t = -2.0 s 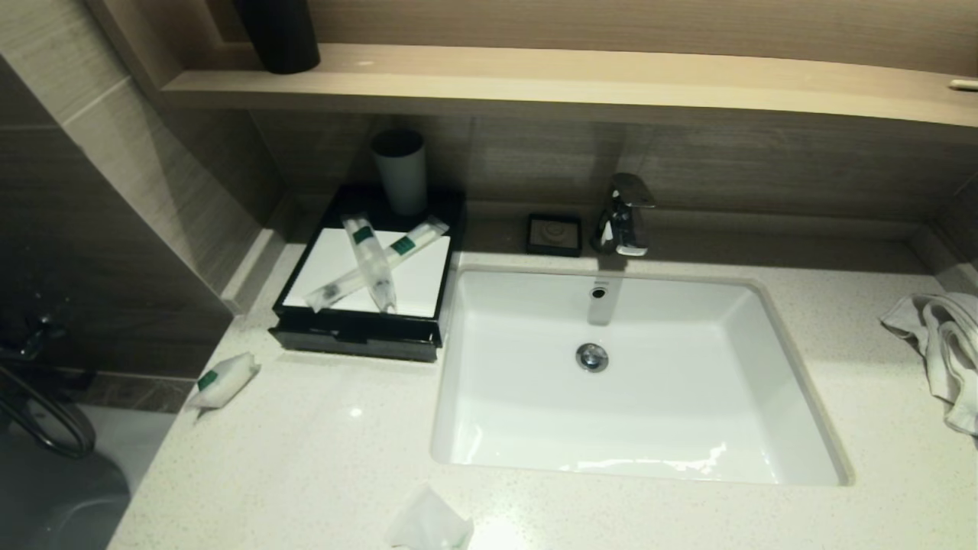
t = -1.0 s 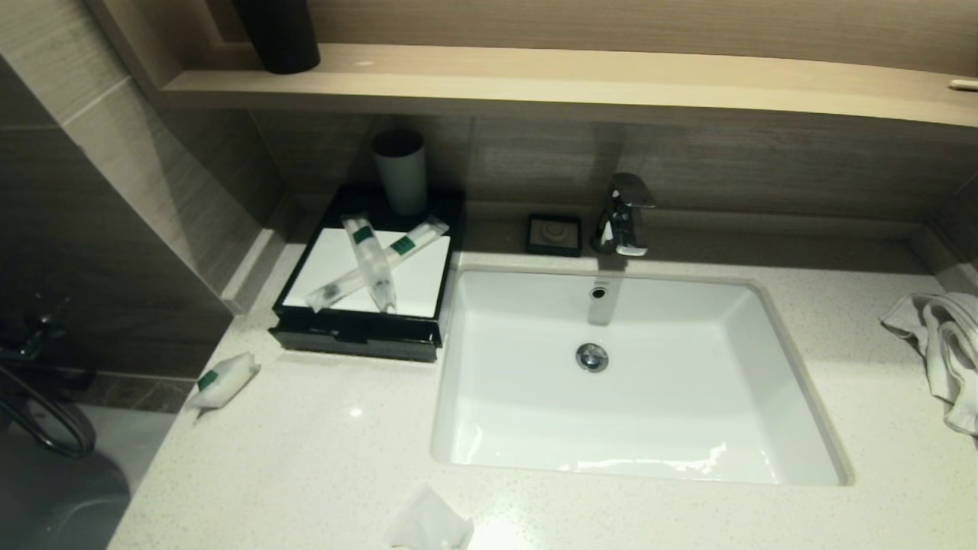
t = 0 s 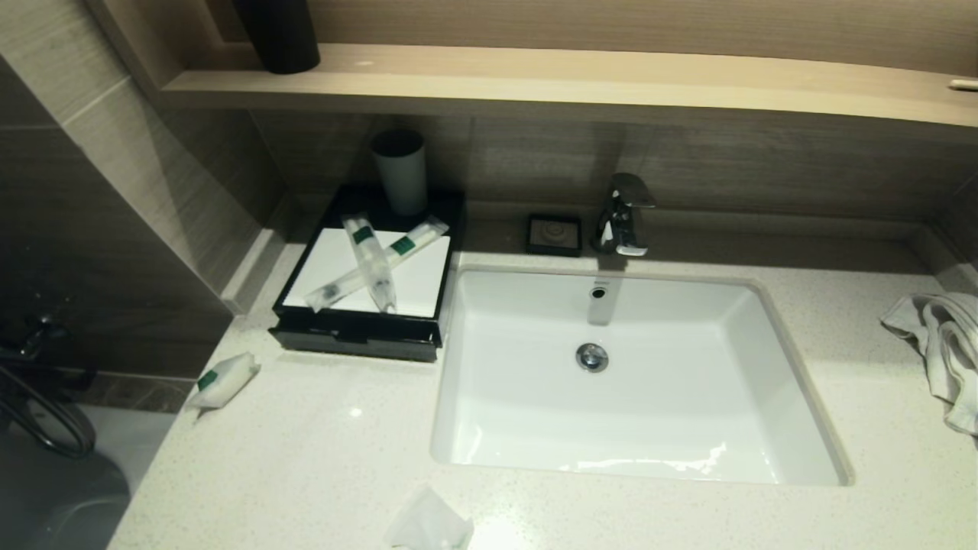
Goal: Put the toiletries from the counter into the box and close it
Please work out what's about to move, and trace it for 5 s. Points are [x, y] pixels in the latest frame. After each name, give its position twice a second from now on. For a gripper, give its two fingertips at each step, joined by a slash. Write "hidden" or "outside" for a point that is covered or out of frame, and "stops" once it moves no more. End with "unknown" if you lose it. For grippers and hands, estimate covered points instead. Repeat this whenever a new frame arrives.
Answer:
robot's left gripper: outside outside outside outside outside outside outside outside [45, 213]/[49, 214] [128, 213]/[131, 214] [175, 235]/[177, 235]

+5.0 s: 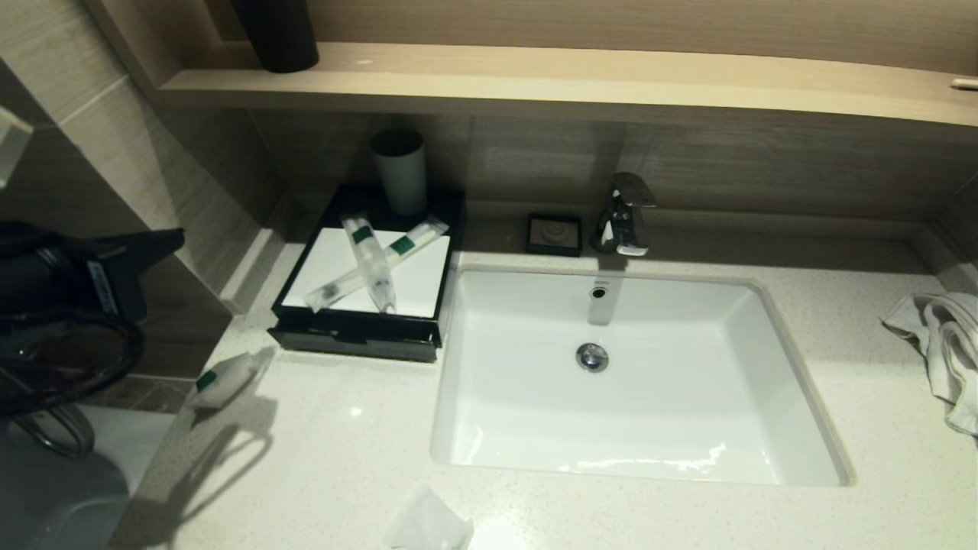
robot's left gripper: [175, 235]/[177, 235] [194, 241]/[197, 241] [211, 245]/[213, 246] [232, 252]/[234, 252] [275, 270]/[277, 271] [290, 271]/[292, 271] [305, 278]/[307, 279] [325, 305]/[327, 305] [328, 333]/[331, 333] [336, 343]/[338, 344] [344, 336]/[346, 336]

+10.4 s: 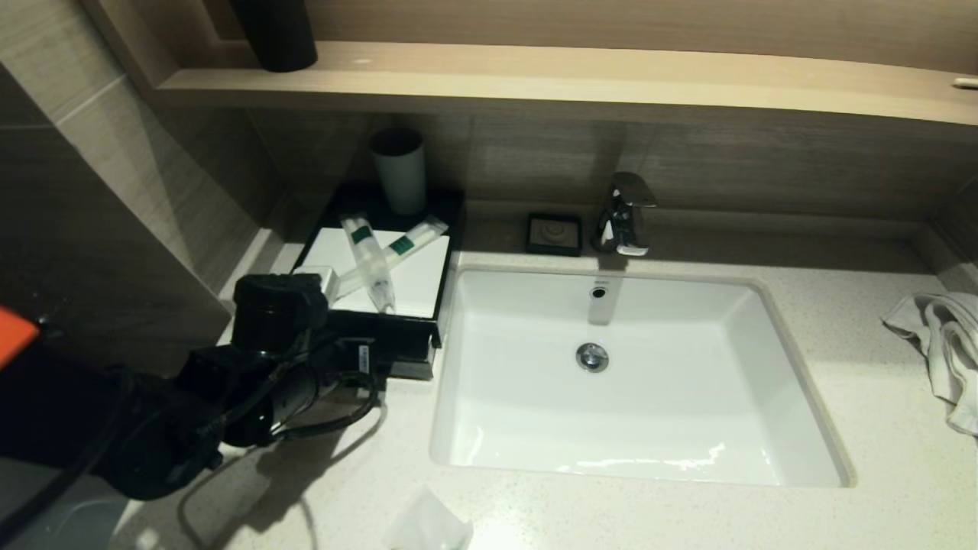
black box drawer: [362, 312] [360, 319] [358, 327] [353, 337] [349, 347] [345, 355] [342, 362] stops
long wrapped comb packet: hidden hidden [339, 328] [335, 338] [331, 347] [327, 354] [325, 360] stops
robot's left gripper: [356, 343]/[357, 343] [346, 351]/[348, 352] [335, 365]/[336, 366] [329, 380]/[331, 380] [320, 389]/[322, 389] [312, 399]/[314, 400] [306, 409]/[308, 409] [301, 416]/[303, 416] [294, 429]/[296, 430] [292, 426]/[294, 427] [296, 399]/[298, 399]

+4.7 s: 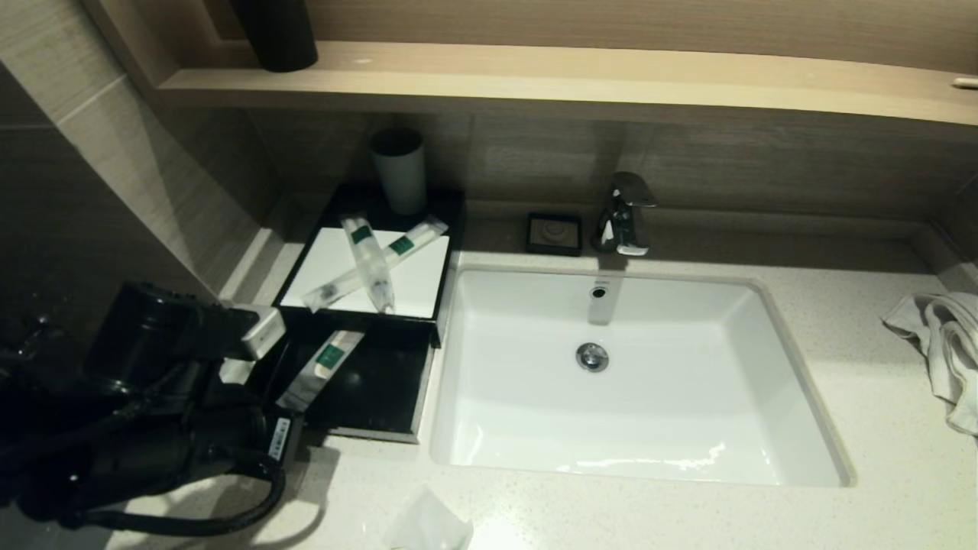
robot's left gripper: [292, 418]/[294, 419] [300, 393]/[302, 394] [311, 394]/[313, 394] [307, 411]/[309, 411] [296, 426]/[298, 426] [294, 419]/[296, 419] [284, 383]/[286, 383] [251, 318]/[253, 318] [223, 310]/[225, 310] [162, 343]/[165, 343] [156, 373]/[179, 373]

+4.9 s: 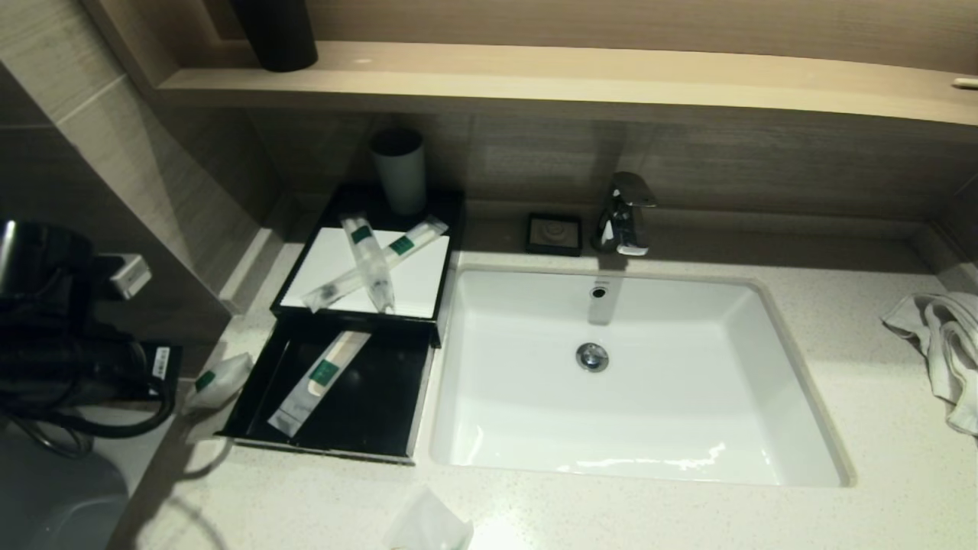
small white packet with green label: [220, 382] [220, 382] [220, 382] [220, 382] [220, 382] [215, 375] [205, 360] [192, 337] [190, 318] [230, 340] [264, 364]
robot's left gripper: [164, 370]/[170, 370] [140, 379]/[200, 380] [136, 401]/[217, 402] [144, 397]/[230, 398] [150, 396]/[237, 397] [175, 399]/[216, 399] [192, 399]/[195, 399] [178, 373]/[181, 373] [169, 353]/[171, 353] [214, 384]/[216, 384] [268, 414]/[270, 414]

